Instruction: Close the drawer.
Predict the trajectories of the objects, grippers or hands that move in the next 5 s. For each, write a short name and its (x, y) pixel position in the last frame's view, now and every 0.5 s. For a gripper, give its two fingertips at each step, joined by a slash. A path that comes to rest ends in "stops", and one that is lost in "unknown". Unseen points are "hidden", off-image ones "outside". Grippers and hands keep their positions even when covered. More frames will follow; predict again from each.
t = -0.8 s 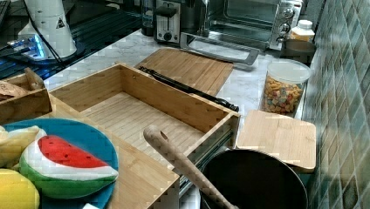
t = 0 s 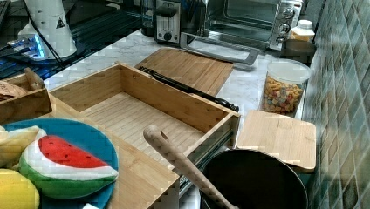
wooden drawer with black handle: (148, 118) (148, 118) (148, 118) (148, 118) (148, 118) (148, 119) (146, 120) (139, 125) (119, 138) (101, 149) (87, 159)
black robot gripper: outside outside (199, 77)/(203, 78) (201, 80)/(205, 80) (204, 84)/(208, 84) (204, 88)/(208, 89) (195, 95)/(199, 96) (189, 98)/(193, 99) (176, 111)/(180, 112) (162, 121)/(167, 122) (151, 128)/(155, 129)

